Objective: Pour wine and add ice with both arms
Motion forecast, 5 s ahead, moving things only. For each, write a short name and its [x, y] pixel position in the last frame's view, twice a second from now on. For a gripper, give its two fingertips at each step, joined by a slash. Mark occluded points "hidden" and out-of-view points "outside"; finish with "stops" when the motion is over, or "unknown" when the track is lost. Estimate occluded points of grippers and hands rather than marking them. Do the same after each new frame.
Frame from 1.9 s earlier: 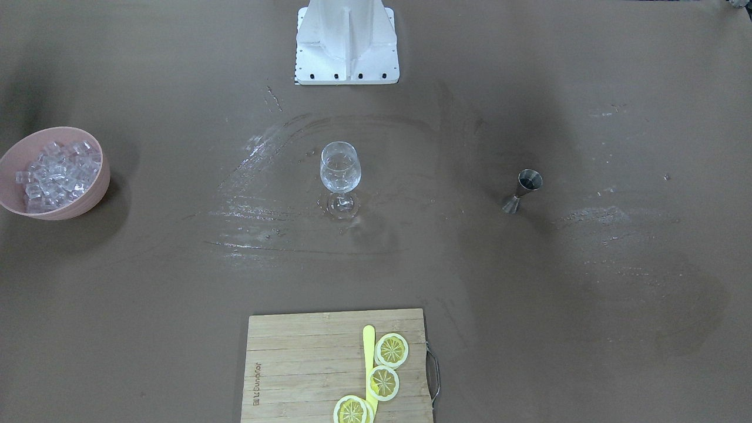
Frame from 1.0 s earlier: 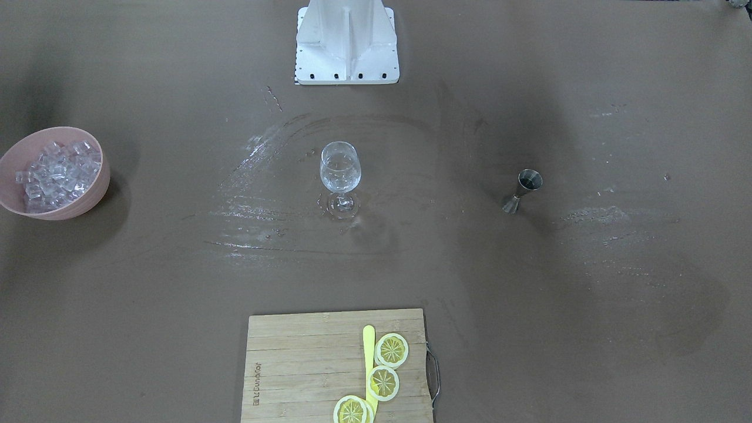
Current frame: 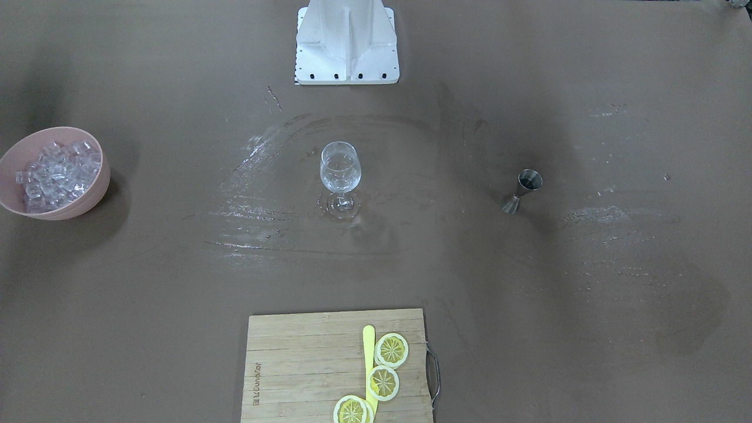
robot's left gripper: outside outside [725, 200]/[672, 178] [643, 187]/[596, 166] [605, 181]/[556, 166] [582, 173]/[534, 163] [563, 172]/[519, 163] [550, 171]/[508, 162] [558, 177]/[516, 169] [558, 182]/[516, 175] [556, 186]/[514, 179]

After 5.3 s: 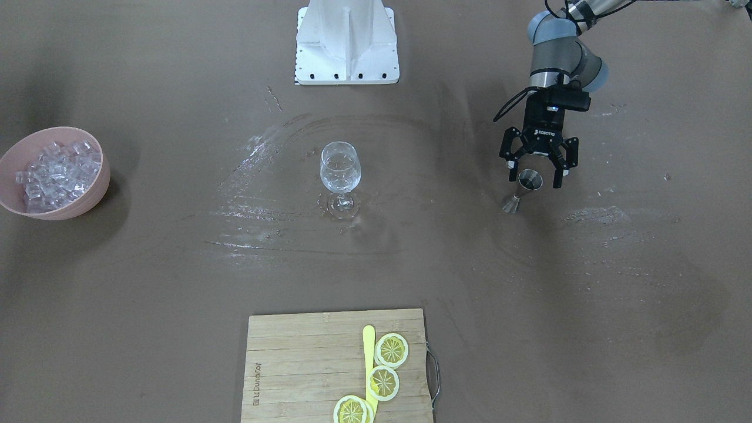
robot's left gripper: [556, 189]/[514, 183] [557, 192]/[517, 187] [547, 197]/[507, 191] [540, 201]/[500, 196] [541, 203]/[502, 198] [538, 203]/[500, 197] [538, 204]/[501, 199] [527, 207]/[509, 204] [525, 206]/[511, 204] [522, 206]/[513, 204] [516, 201]/[507, 199]

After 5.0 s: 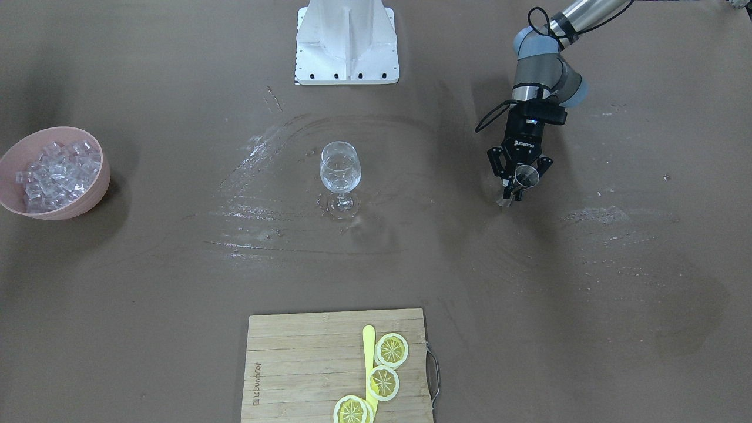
steel jigger: [518, 186] [496, 172] [475, 158] [458, 151] [445, 150] [432, 148] [419, 149] [406, 149] [397, 150] [390, 150] [386, 150]
robot's left gripper: [516, 201]/[507, 199] [499, 187]/[489, 184] [471, 175]/[461, 171] [446, 166]/[437, 160] [432, 157]/[424, 151] [426, 163]/[419, 156] [409, 176]/[403, 168] [403, 173]/[397, 165] [397, 164]/[392, 156] [390, 169]/[386, 161] [385, 170]/[380, 162]

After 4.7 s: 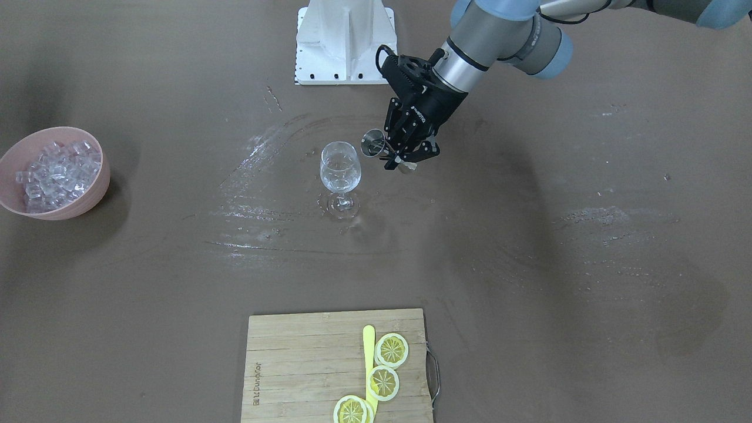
steel jigger: [387, 150] [385, 149] [383, 148] [382, 147] [378, 143] stops
robot's left gripper: [388, 170]/[383, 162] [383, 170]/[378, 162] [383, 171]/[379, 163] [386, 166]/[382, 158] [384, 162]/[380, 155] [377, 157]/[373, 150] stops

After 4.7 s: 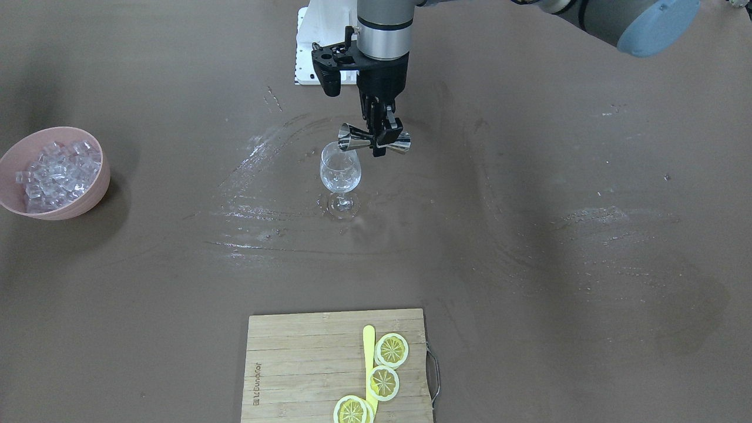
robot's left gripper: [379, 156]/[376, 150] [381, 154]/[377, 148] [385, 153]/[381, 146] [386, 152]/[383, 146] [384, 152]/[380, 146] [381, 147]/[378, 141] [381, 144]/[378, 138] [377, 145]/[374, 139] [372, 149]/[369, 143] [369, 139]/[365, 134] [396, 156]/[391, 150]

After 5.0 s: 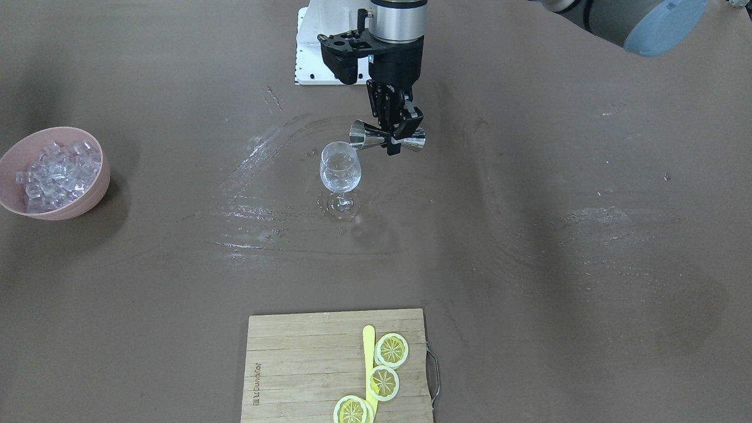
steel jigger: [385, 137] [425, 148] [464, 158] [494, 166] [491, 169] [489, 172] [477, 173] [485, 173] [496, 174] [506, 175] [516, 181]
robot's left gripper: [395, 155]/[390, 149] [434, 170]/[427, 164] [469, 174]/[461, 167] [498, 190]/[489, 184] [512, 202]/[502, 198] [487, 191]/[478, 188] [476, 190]/[466, 187] [466, 191]/[457, 188] [474, 189]/[466, 186] [499, 190]/[490, 187] [520, 202]/[511, 198]

